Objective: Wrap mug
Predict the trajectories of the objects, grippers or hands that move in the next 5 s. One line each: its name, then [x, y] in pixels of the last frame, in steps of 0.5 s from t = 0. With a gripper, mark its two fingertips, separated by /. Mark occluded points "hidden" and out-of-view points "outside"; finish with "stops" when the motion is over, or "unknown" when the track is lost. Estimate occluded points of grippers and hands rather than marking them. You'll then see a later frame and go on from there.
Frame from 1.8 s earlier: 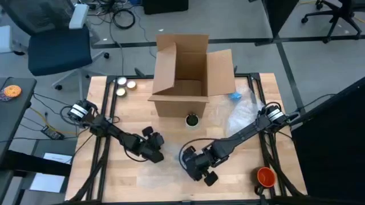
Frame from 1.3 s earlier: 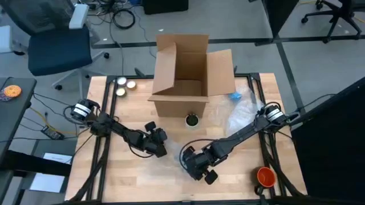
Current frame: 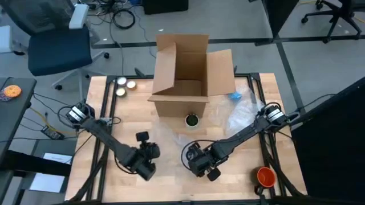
blue-gray mug: [192, 155] [191, 153] [190, 152] [189, 151] [187, 149] [186, 147] [189, 145] hidden hidden [192, 146] [192, 148]
left gripper: [156, 149]/[156, 151] [161, 149]/[161, 151] [167, 149]/[167, 151] [171, 149]/[171, 151] [171, 150]/[171, 152] [170, 151]/[170, 152] [169, 151]/[169, 153] [171, 153]/[171, 155] stops
right gripper: [190, 155]/[192, 158] [189, 153]/[191, 156] [188, 151]/[191, 154] [187, 150]/[190, 152] [186, 148]/[188, 151] [184, 147]/[186, 150] [185, 143]/[186, 146] [187, 142]/[188, 145] stops

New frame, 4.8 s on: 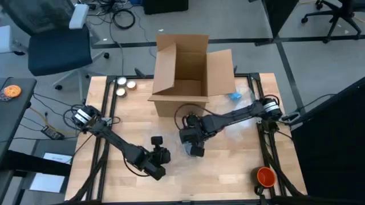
clear bubble wrap sheet: [176, 151] [176, 153] [175, 160] [174, 159] [172, 161] [170, 160] [169, 159] stops
blue-gray mug: [192, 148] [192, 147] [193, 147] [191, 142] hidden hidden hidden [186, 137] stops
left gripper: [169, 154]/[169, 156] [171, 155]/[171, 157] [171, 157]/[171, 158] [172, 157]/[172, 159] [171, 155]/[170, 161] [164, 159]/[164, 163] [159, 163]/[158, 166] [151, 164]/[151, 167] [144, 165]/[144, 168] [142, 164]/[140, 169] [146, 161]/[143, 169]
right gripper: [186, 140]/[188, 143] [186, 142]/[188, 145] [187, 141]/[188, 144] [185, 137]/[186, 140] [183, 137]/[185, 140] [182, 136]/[184, 139] [181, 135]/[183, 138] [180, 133]/[181, 138] [180, 142]/[181, 149] [184, 157]/[185, 165] [186, 164]/[189, 172]

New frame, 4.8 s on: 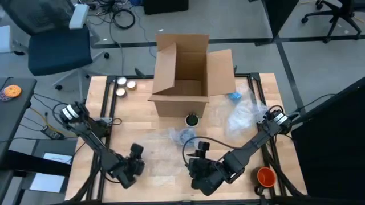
clear bubble wrap sheet: [169, 157] [169, 156] [169, 156] [171, 153] [176, 147] [179, 145] [181, 143] [181, 145] [181, 146] stops
left gripper: [143, 162]/[140, 170] [151, 160]/[148, 169] [159, 158]/[156, 168] [171, 158]/[168, 161] [179, 153]/[178, 155] [182, 145]/[181, 146] [182, 137]/[182, 139] [183, 138]/[182, 140] [183, 142]/[183, 144] [182, 146]/[182, 148] [181, 146]/[181, 148]
right gripper: [186, 164]/[189, 173] [186, 163]/[189, 172] [185, 163]/[189, 171] [187, 161]/[191, 170] [194, 156]/[198, 164] [197, 157]/[202, 164] [198, 157]/[203, 163] [190, 142]/[193, 149] [184, 136]/[186, 144] [182, 137]/[184, 145] [180, 137]/[182, 145]

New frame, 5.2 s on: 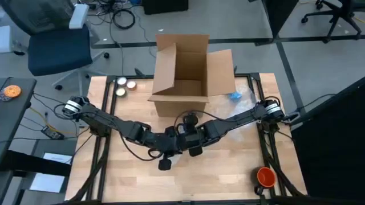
left gripper: [180, 146]/[180, 148] [178, 148]/[178, 150] [175, 146]/[175, 148] [173, 146]/[173, 148] stops
right gripper: [179, 138]/[182, 146] [178, 140]/[181, 147] [182, 140]/[185, 146] [182, 142]/[184, 147] [179, 143]/[181, 147] [182, 147]/[184, 151] [187, 147]/[188, 151] [189, 145]/[189, 149] [189, 145]/[189, 148] [188, 144]/[189, 148] [188, 142]/[189, 145]

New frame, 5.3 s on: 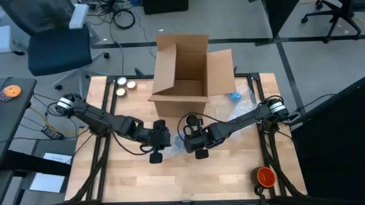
clear bubble wrap sheet: [176, 145] [176, 145] [177, 143] [177, 143] [175, 145] [171, 147] [167, 149] stops
left gripper: [171, 145]/[171, 146] [172, 145]/[172, 146] [173, 145]/[172, 146] [171, 148]/[170, 150] [167, 152]/[166, 158] [156, 157]/[156, 164] [143, 163]/[144, 171] [141, 161]/[143, 168] [142, 158]/[145, 163] [143, 160]/[146, 166] [144, 161]/[147, 169]
right gripper: [187, 141]/[188, 144] [183, 138]/[185, 142] [188, 146]/[189, 149] [181, 141]/[181, 144] stops

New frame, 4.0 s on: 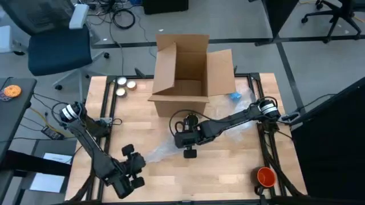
clear bubble wrap sheet: [167, 149] [167, 149] [168, 149] [168, 150] [168, 150] [172, 153] [176, 153] [179, 153] [178, 154] [177, 156] [175, 157]
left gripper: [142, 158]/[145, 163] [143, 160]/[146, 166] [144, 161]/[147, 169] [147, 162]/[150, 169] [153, 163]/[154, 165] [163, 168]/[163, 170] [170, 160]/[170, 162] [175, 153]/[176, 154] [177, 147]/[178, 149] [174, 151]/[174, 154] [167, 161]/[167, 166]
right gripper: [179, 140]/[179, 143] [179, 140]/[179, 143] [179, 140]/[180, 144] [179, 142]/[180, 145] [179, 145]/[180, 149] [177, 143]/[179, 147] [177, 145]/[178, 149] [177, 147]/[178, 150] [179, 150]/[180, 154] stops

